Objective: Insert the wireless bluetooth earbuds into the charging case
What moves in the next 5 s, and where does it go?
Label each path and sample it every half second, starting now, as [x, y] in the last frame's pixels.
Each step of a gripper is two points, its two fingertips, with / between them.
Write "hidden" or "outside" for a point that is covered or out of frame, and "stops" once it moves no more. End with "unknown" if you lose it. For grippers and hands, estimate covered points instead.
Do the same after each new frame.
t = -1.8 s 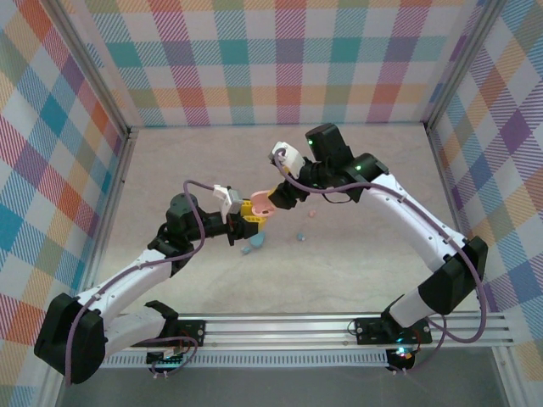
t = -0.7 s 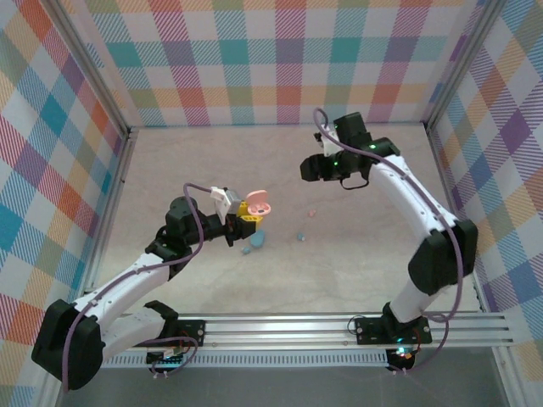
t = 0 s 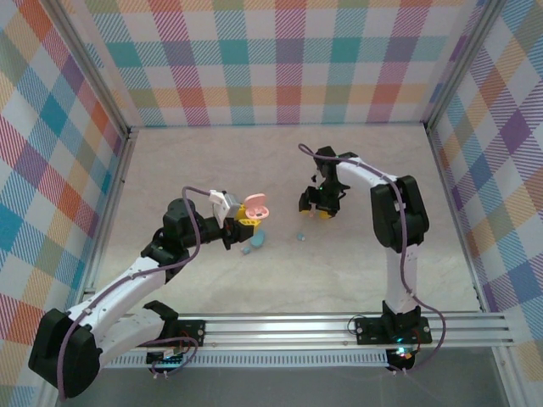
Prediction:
pink earbud: [311, 213] [311, 213] [311, 213] hidden hidden [304, 209] stops
robot's right gripper: [304, 213]/[319, 216] [296, 204]/[311, 206] [287, 211]/[301, 211] [304, 211]/[315, 215] [304, 212]/[313, 219] [300, 199]/[309, 205] [300, 200]/[309, 203] [296, 204]/[306, 207] [293, 204]/[303, 206] [296, 207]/[303, 207] [297, 207]/[302, 207]

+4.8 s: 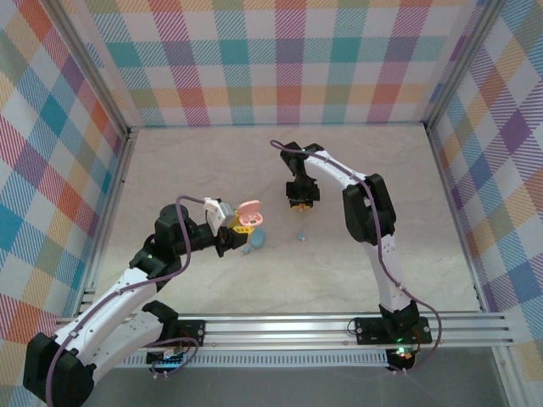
pink earbud: [301, 208] [300, 201] hidden [258, 203] [256, 208] stops
robot's right gripper: [297, 207]/[303, 208] [295, 205]/[299, 205] [289, 184]/[293, 184] [269, 194]/[272, 193] [259, 210]/[260, 208] [256, 213]/[257, 209] [257, 216]/[258, 212] [258, 218]/[258, 213] [257, 219]/[258, 211] [256, 216]/[258, 207] [256, 212]/[259, 204]

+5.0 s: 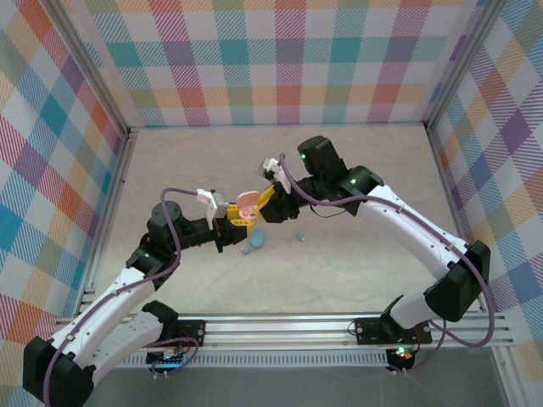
pink charging case: [249, 205] [249, 205] [249, 205] [248, 205] [245, 204] [242, 205] [235, 210] [229, 215] [226, 217] stops
pink earbud: [254, 210] [254, 210] [254, 210] [253, 210] [251, 209] [248, 209] [241, 214] [236, 219] [233, 221] stops
robot's left gripper: [250, 213]/[255, 222] [249, 212]/[253, 221] [249, 211]/[254, 221] [250, 211]/[254, 221] [249, 211]/[254, 220] [241, 210]/[247, 219] [235, 216]/[241, 225] [229, 220]/[235, 230] stops
robot's right gripper: [256, 212]/[259, 204] [259, 201]/[264, 193] [257, 201]/[263, 194] [257, 205]/[263, 198] [263, 197]/[271, 192] [279, 182]/[289, 182] [244, 192]/[253, 192] [220, 214]/[228, 212] [226, 228]/[234, 226] stops

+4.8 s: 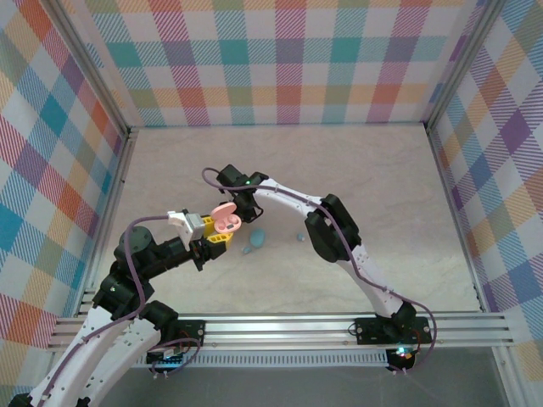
robot's right gripper: [224, 224]/[233, 222] [225, 225]/[232, 223] [232, 224]/[238, 221] [279, 214]/[284, 213] [286, 221]/[296, 219] [282, 209]/[292, 208] [284, 211]/[292, 209] [287, 217]/[295, 214] [289, 219]/[296, 216] [291, 218]/[296, 216] [293, 215]/[297, 214]

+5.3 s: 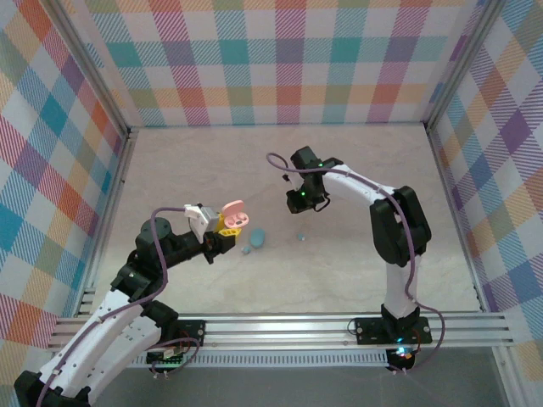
pink charging case: [235, 215] [244, 208] [252, 202] [252, 198] [252, 198] [252, 199] [253, 200] [255, 203] [258, 204] [259, 202] [260, 197]
pink earbud: [242, 218] [250, 212] [259, 206] hidden hidden hidden hidden [262, 206] hidden hidden hidden
robot's left gripper: [234, 220]/[240, 229] [242, 215]/[248, 223] [251, 208]/[257, 217] [252, 203]/[258, 212] [251, 203]/[258, 212] [251, 203]/[258, 212] [251, 203]/[258, 212] [254, 209]/[260, 218] [256, 207]/[261, 217] [257, 203]/[263, 212] [257, 199]/[263, 208]
robot's right gripper: [293, 209]/[297, 208] [300, 182]/[304, 180] [272, 187]/[276, 185] [251, 199]/[255, 197] [247, 200]/[251, 198] [245, 202]/[251, 198] [243, 203]/[252, 197] [268, 163]/[277, 159] [251, 187]/[257, 184] [263, 195]/[274, 192] [262, 192]/[269, 197]

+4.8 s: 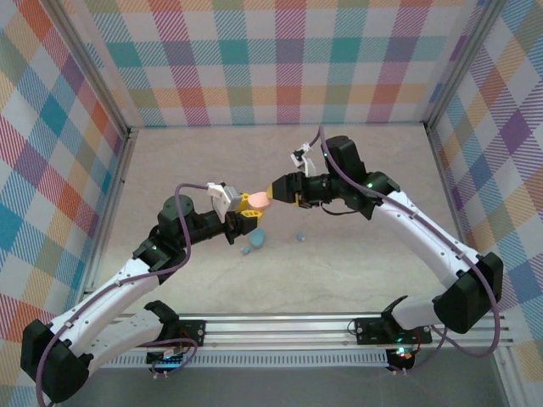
pink charging case: [259, 201] [261, 191] [268, 183] [282, 171] [288, 184] [293, 190] [297, 195] stops
robot's left gripper: [257, 202]/[263, 211] [261, 192]/[267, 201] [263, 184]/[269, 193] [248, 177]/[271, 199] [215, 193]/[245, 202] [212, 203]/[242, 211] [212, 203]/[241, 210] [211, 214]/[239, 219] [236, 233]/[254, 236] [249, 238]/[266, 243] [249, 241]/[262, 245]
robot's right gripper: [268, 195]/[277, 198] [257, 186]/[260, 193] [262, 179]/[263, 185] [280, 166]/[281, 172] [285, 180]/[289, 184] [289, 189]/[295, 193] [293, 192]/[302, 196] [299, 185]/[310, 189] [307, 195]/[318, 198] [305, 198]/[315, 202] [303, 196]/[312, 201]

